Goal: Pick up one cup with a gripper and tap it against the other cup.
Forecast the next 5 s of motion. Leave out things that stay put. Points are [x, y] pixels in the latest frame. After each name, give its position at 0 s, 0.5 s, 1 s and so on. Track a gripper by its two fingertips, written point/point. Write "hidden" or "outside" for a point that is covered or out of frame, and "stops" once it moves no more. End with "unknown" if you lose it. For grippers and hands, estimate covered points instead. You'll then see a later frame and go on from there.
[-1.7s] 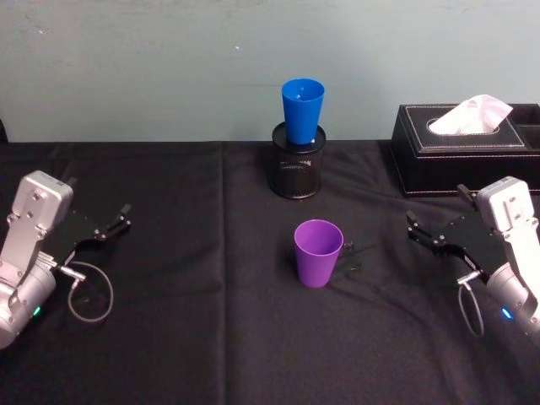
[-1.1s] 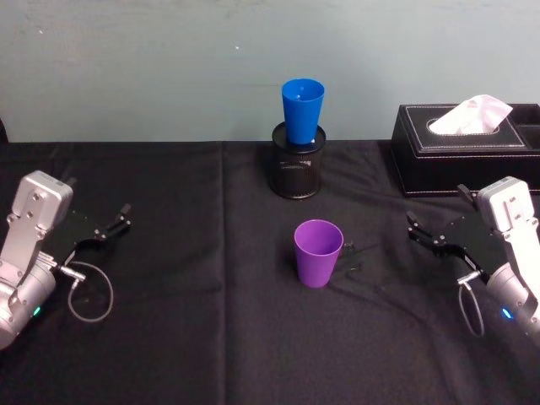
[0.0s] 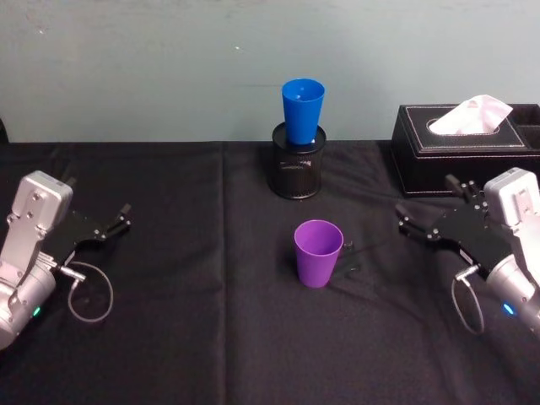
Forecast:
purple plastic cup: [317, 252] [317, 252] [317, 252] [317, 252] [317, 252] [317, 252] [318, 246] [320, 221] [321, 193] [321, 183] [321, 181]
robot's right gripper: [400, 208]/[447, 180] [362, 280]/[397, 242] [328, 292]/[358, 253] [308, 268]/[339, 233] [294, 256]/[325, 222] [297, 253]/[322, 225] [298, 251]/[320, 225] [300, 220]/[323, 193] [299, 189]/[323, 162] [300, 178]/[324, 151] [300, 179]/[324, 152]

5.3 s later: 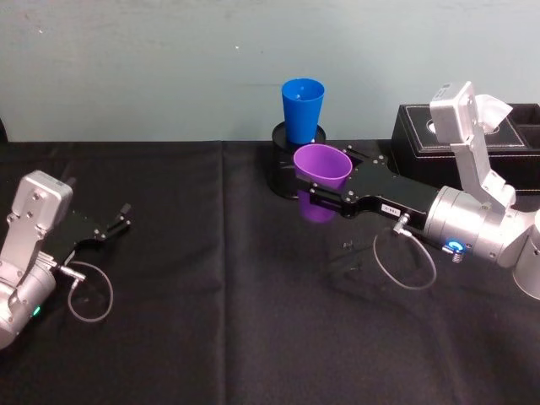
purple plastic cup: [321, 181] [321, 181] [321, 181] [321, 181] [321, 181] [316, 168] [312, 155] [310, 145] [311, 136] [312, 127] [312, 123]
robot's right gripper: [300, 179]/[324, 152] [300, 179]/[324, 152] [300, 179]/[324, 153] [300, 179]/[324, 152] [300, 179]/[324, 152] [297, 176]/[321, 148] [293, 150]/[318, 128] [292, 137]/[317, 119] [292, 127]/[317, 109] [291, 113]/[316, 97] [290, 113]/[315, 97]

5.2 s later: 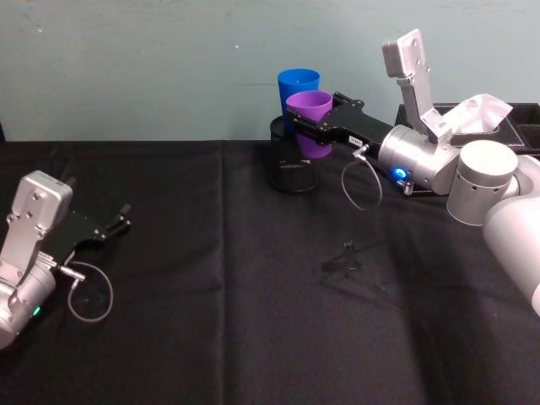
purple plastic cup: [312, 123] [312, 123] [312, 123] [312, 123] [312, 123] [312, 123] [312, 123] [312, 123] [312, 123] [312, 132] [311, 155]
robot's right gripper: [290, 113]/[315, 96] [290, 113]/[315, 97] [290, 113]/[315, 97] [290, 113]/[316, 97] [290, 113]/[316, 97] [290, 113]/[316, 97] [290, 113]/[315, 97] [290, 113]/[316, 97] [290, 113]/[316, 97] [290, 113]/[315, 97] [290, 124]/[315, 107]

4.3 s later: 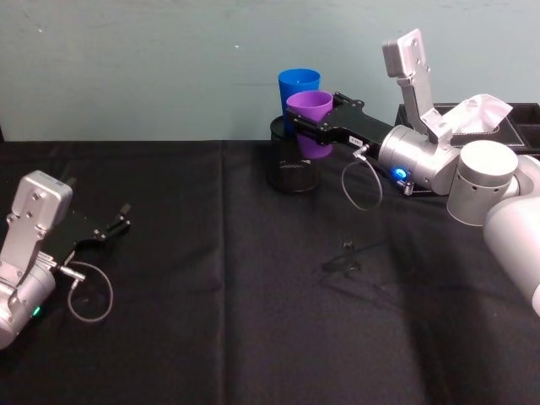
purple plastic cup: [312, 123] [312, 146] [311, 169] [312, 199] [313, 233] [311, 245] [312, 247] [313, 249] [314, 250] [317, 251] [319, 252]
robot's right gripper: [290, 113]/[316, 97] [291, 118]/[316, 101] [288, 141]/[312, 121] [290, 194]/[310, 169] [293, 233]/[309, 205] [291, 245]/[307, 218] [291, 245]/[309, 217] [290, 250]/[312, 213] [290, 246]/[312, 208] [290, 229]/[315, 190] [304, 194]/[335, 160]

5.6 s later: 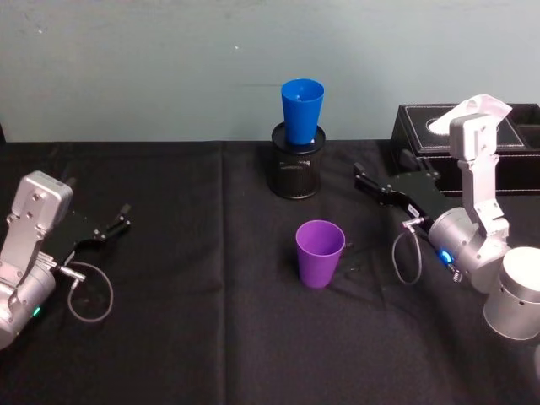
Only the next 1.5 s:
robot's right gripper: [358, 168]/[404, 155] [372, 172]/[419, 162] stops

